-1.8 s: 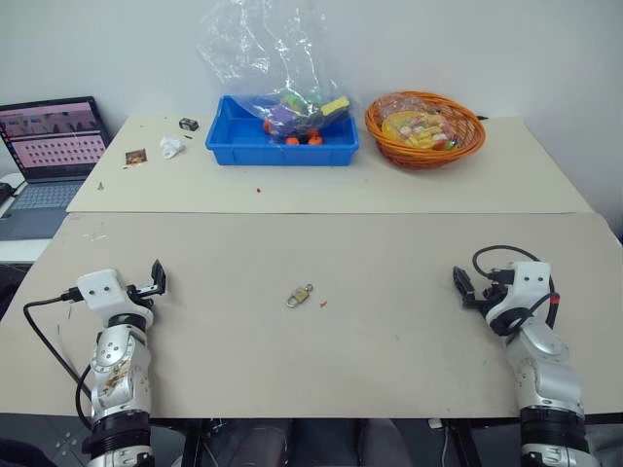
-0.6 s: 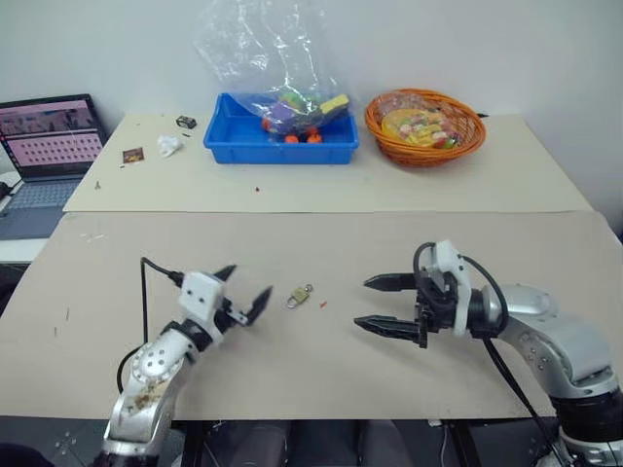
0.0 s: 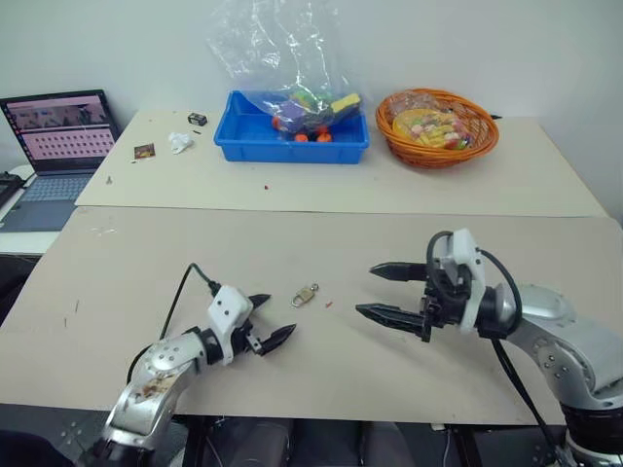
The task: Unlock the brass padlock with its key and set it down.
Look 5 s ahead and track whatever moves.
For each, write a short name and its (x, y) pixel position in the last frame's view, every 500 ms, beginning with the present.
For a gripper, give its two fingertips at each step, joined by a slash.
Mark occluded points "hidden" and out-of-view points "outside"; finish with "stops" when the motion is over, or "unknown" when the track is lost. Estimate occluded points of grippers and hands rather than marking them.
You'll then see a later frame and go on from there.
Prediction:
brass padlock: (304, 297) (308, 295) (307, 297) (302, 285) (297, 274) (303, 272) (312, 274) stops
small silver key: (314, 288) (318, 287) (317, 288) (315, 278) (312, 269) (321, 268) (331, 270) stops
left gripper: (272, 296)/(297, 324) (292, 275)/(315, 306) (293, 277)/(315, 307) (293, 271)/(308, 295) (294, 264)/(300, 283) (302, 264)/(305, 281) (311, 266)/(313, 283) stops
right gripper: (368, 270)/(354, 306) (370, 269)/(355, 306) (369, 275)/(352, 306) (371, 270)/(353, 300) (372, 266)/(353, 294) (366, 261)/(355, 287) (345, 260)/(342, 286) (333, 263)/(332, 285) (332, 268)/(331, 277) (330, 270)/(328, 273) (328, 271)/(326, 272)

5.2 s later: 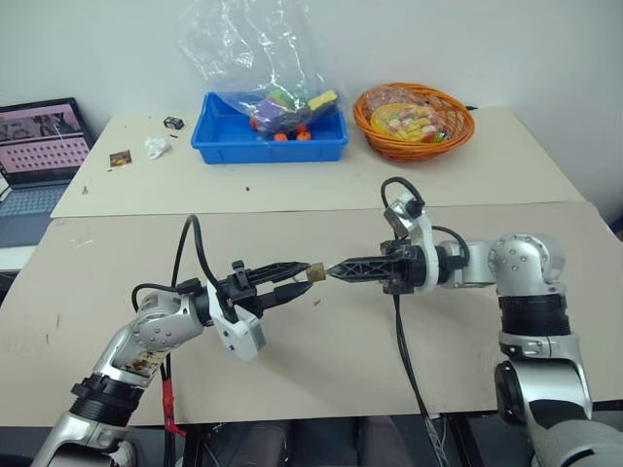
brass padlock: (311, 273) (307, 269) (314, 271) (313, 273) (306, 274) (312, 277) (313, 278) (312, 276) (298, 264) (295, 254) (297, 248)
small silver key: (330, 271) (325, 264) (331, 265) (329, 269) (315, 267) (316, 270) (317, 274) (315, 275) (302, 266) (298, 259) hidden
left gripper: (311, 264)/(313, 282) (306, 259)/(310, 276) (313, 262)/(316, 280) (315, 262)/(316, 281) (311, 259)/(309, 279) (312, 263)/(312, 284) (311, 265)/(313, 286) (312, 265)/(314, 284) (298, 255)/(301, 273) (293, 246)/(297, 263) (297, 239)/(300, 257)
right gripper: (327, 271)/(325, 271) (324, 265)/(322, 264) (328, 260)/(326, 259) (326, 268)/(323, 264) (313, 266)/(311, 263) (308, 262)/(305, 260) (298, 248)/(296, 245) (315, 199)/(313, 194) (353, 220)/(340, 222) (351, 230)/(334, 235) (324, 232)/(308, 238)

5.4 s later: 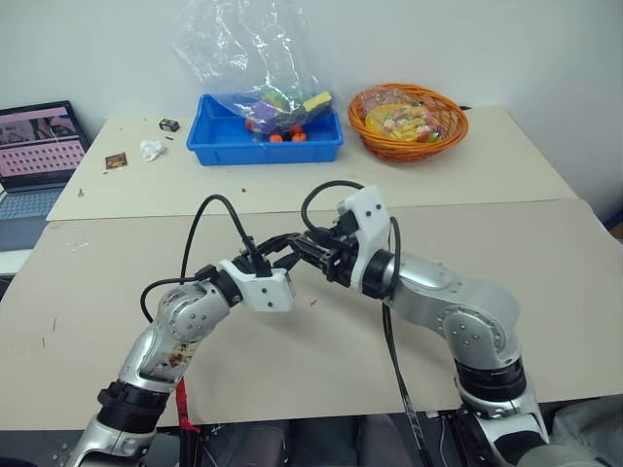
brass padlock: (299, 243) (300, 243) (301, 243) (302, 242) (300, 244) (297, 247) (296, 247) (296, 248) (295, 248) (307, 248) (321, 249)
left gripper: (300, 234)/(302, 253) (300, 234)/(302, 252) (300, 234)/(303, 252) (300, 233)/(304, 251) (299, 235)/(302, 253) (299, 237)/(300, 256) (297, 238)/(300, 256) (295, 238)/(299, 255) (294, 238)/(299, 254) (294, 237)/(306, 264) (295, 236)/(316, 277)
right gripper: (302, 234)/(287, 240) (304, 237)/(289, 243) (309, 240)/(294, 249) (313, 244)/(299, 254) (309, 241)/(294, 250) (301, 237)/(286, 245) (299, 239)/(288, 245) (297, 240)/(290, 246) (295, 241)/(291, 246) (308, 242)/(304, 245) (324, 244)/(321, 245)

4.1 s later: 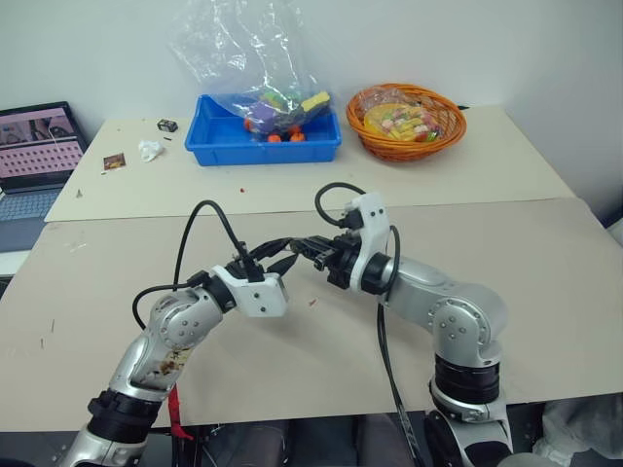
brass padlock: (295, 248) (310, 249) (324, 249) (322, 248) (321, 249) (324, 250) (326, 239) (323, 233) (326, 224) (330, 275) (321, 311)
left gripper: (294, 238)/(299, 254) (294, 237)/(308, 267) (295, 236)/(317, 280) (314, 264)/(326, 285) (315, 277)/(320, 283) (302, 245)/(306, 244) (310, 246)/(314, 245) (310, 245)/(314, 244) (310, 246)/(314, 245) (294, 285)/(297, 281) (293, 303)/(294, 299)
right gripper: (295, 241)/(291, 246) (311, 243)/(307, 245) (328, 244)/(324, 244) (329, 241)/(325, 239) (328, 242)/(324, 240) (330, 244)/(326, 242) (333, 233)/(329, 229) (328, 227)/(324, 223) (332, 218)/(328, 214) (335, 266)/(332, 263) (324, 301)/(321, 297)

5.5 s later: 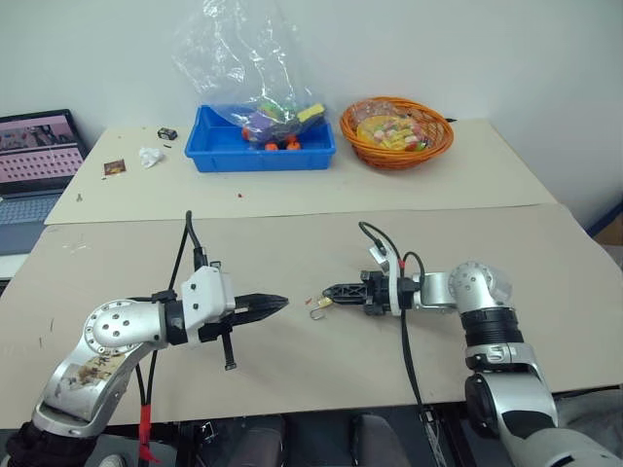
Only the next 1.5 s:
left gripper: (287, 304)/(289, 300) (264, 313)/(267, 310) (271, 310)/(274, 308) (272, 301)/(274, 298)
right gripper: (325, 296)/(322, 292) (330, 295)/(327, 291) (374, 277)/(370, 274) (417, 265)/(413, 262)

